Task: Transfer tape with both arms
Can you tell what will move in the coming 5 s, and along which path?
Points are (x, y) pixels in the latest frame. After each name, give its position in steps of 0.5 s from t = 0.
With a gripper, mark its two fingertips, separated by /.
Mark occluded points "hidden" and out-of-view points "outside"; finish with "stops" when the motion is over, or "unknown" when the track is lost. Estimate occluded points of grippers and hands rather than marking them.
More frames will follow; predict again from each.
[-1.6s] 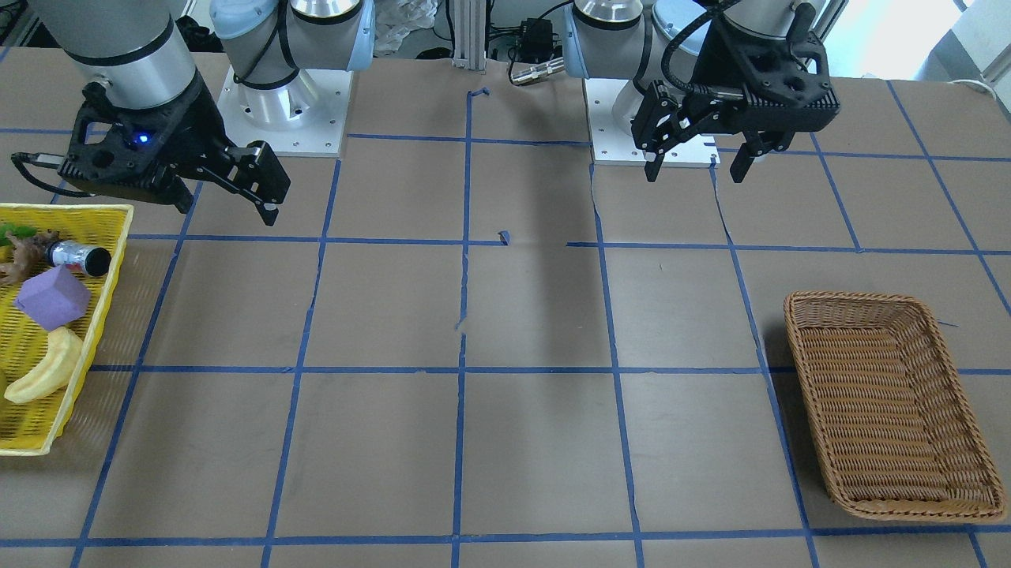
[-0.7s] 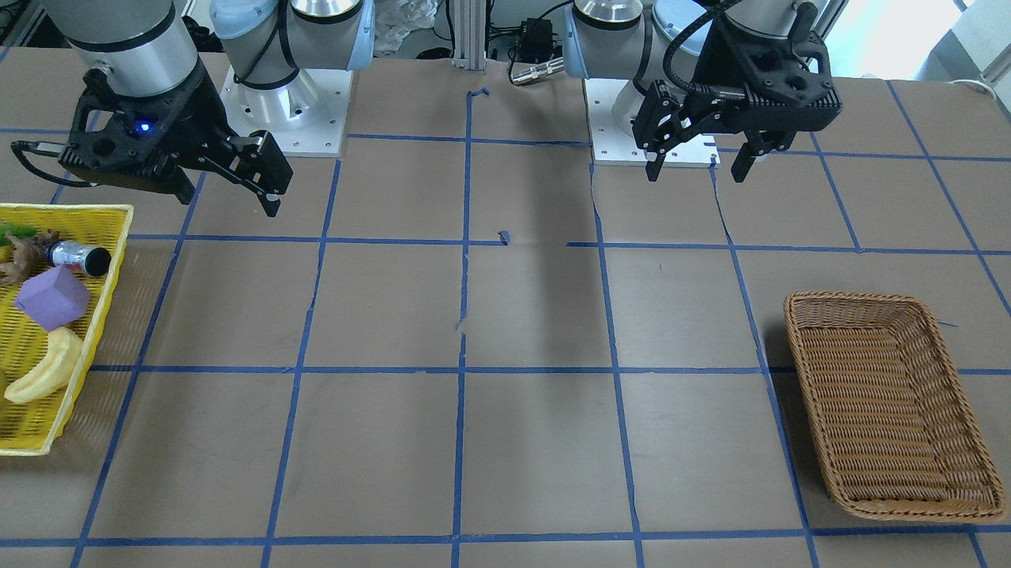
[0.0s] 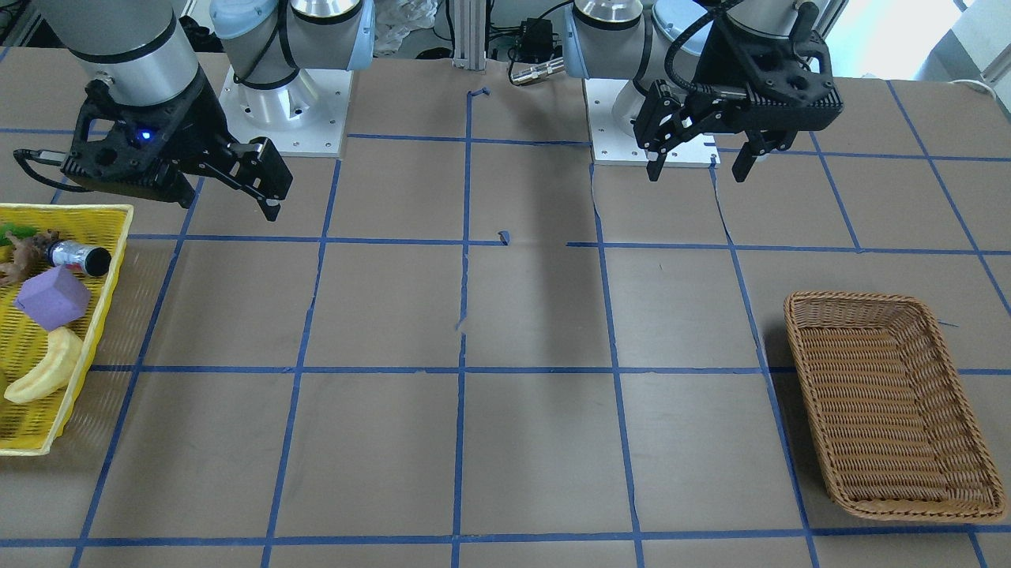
robot's right gripper: (272, 215)/(193, 203) (270, 213)/(192, 200) (272, 211)/(194, 199) (272, 208)/(194, 196) (201, 232)/(120, 226) (7, 306)/outside outside (2, 357)/outside outside outside outside

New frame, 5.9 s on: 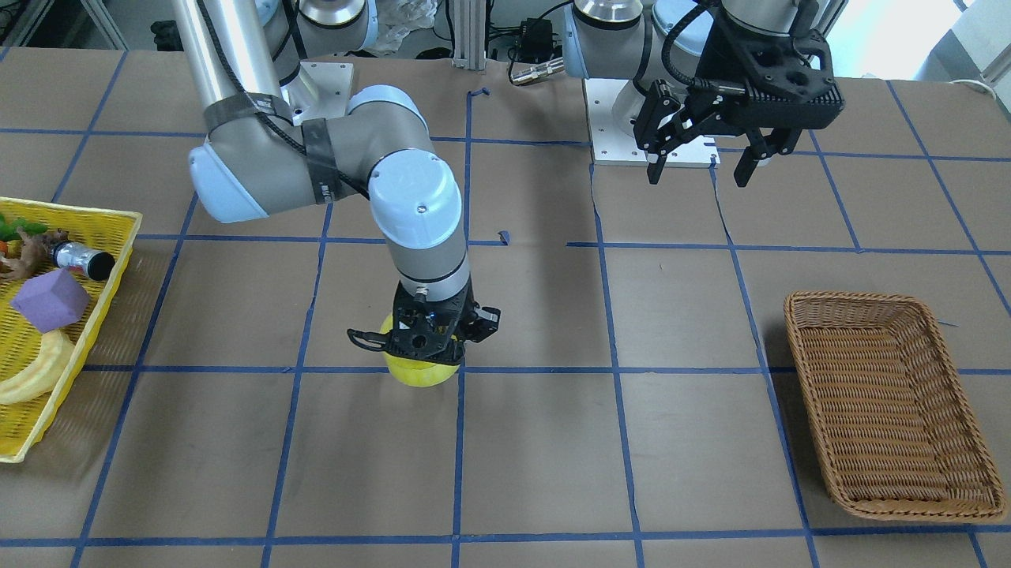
yellow tape roll: (420, 352) (446, 326) (459, 315) (462, 314) (458, 317) (479, 322) (600, 336) (719, 352) (829, 373) (881, 389) (880, 399)
robot's left gripper: (734, 183)/(655, 180) (744, 195)/(667, 195) (700, 246)/(641, 255) (572, 254)/(532, 280) (499, 286)/(463, 316) (476, 299)/(456, 314) (562, 327)/(550, 331) (784, 350)/(769, 348) (927, 378)/(911, 375) (948, 383)/(903, 375) (894, 324)/(811, 315)
robot's right gripper: (461, 345)/(447, 343) (497, 315)/(484, 313) (500, 314)/(463, 308) (437, 332)/(374, 317) (294, 295)/(224, 281) (283, 264)/(212, 253) (285, 259)/(214, 250) (283, 257)/(212, 250) (279, 242)/(203, 236) (286, 235)/(208, 229) (286, 236)/(208, 230)

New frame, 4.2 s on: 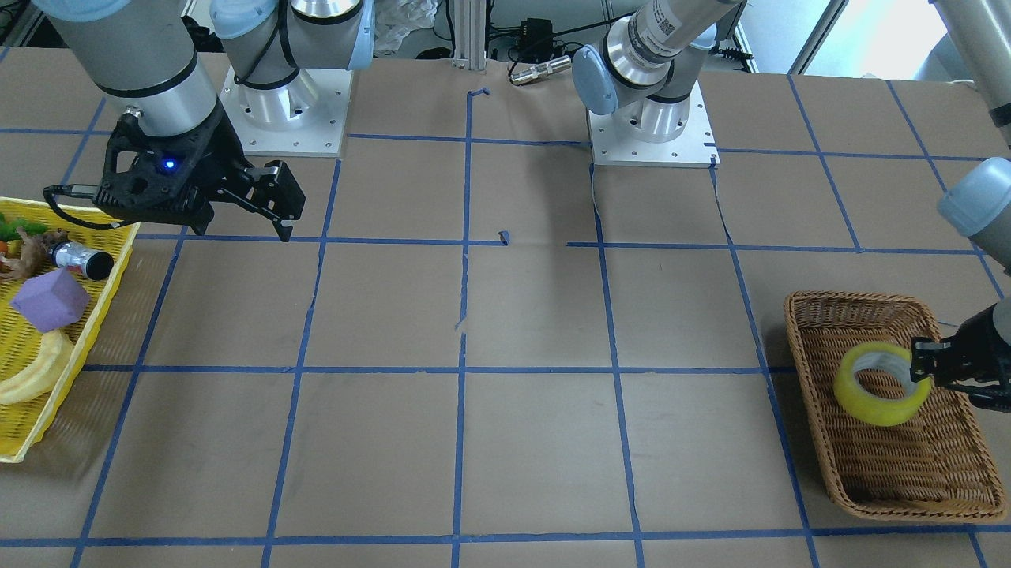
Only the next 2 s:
robot's left gripper: (931, 381)/(914, 378) (955, 373)/(882, 359) (795, 259)/(711, 262) (676, 180)/(598, 182) (708, 184)/(633, 181)

